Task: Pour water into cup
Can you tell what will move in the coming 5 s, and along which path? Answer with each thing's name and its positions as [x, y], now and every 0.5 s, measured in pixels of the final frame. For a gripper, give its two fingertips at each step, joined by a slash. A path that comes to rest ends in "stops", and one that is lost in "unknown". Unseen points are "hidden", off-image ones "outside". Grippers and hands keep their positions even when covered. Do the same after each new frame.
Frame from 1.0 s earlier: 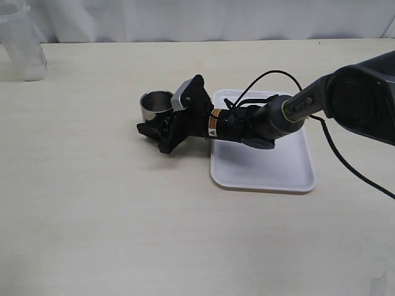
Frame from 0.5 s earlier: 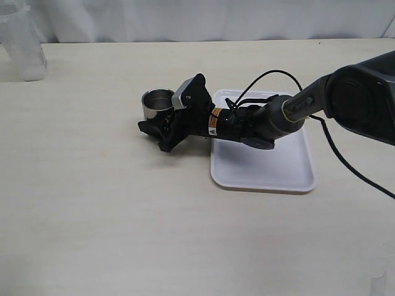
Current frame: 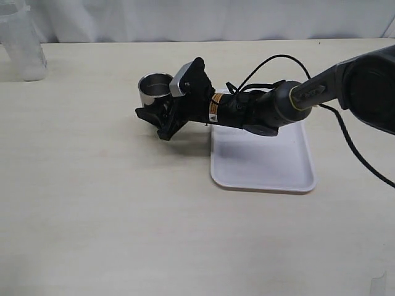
stainless steel cup: [157, 97] [201, 90] [234, 97] [249, 106] stops
robot's right gripper: [135, 111]/[152, 88] [163, 98]/[181, 76] [227, 101]/[247, 84] [226, 112]/[244, 96] [223, 113]/[247, 93] [224, 91]/[249, 69] [251, 27]/[254, 25] outside outside outside outside

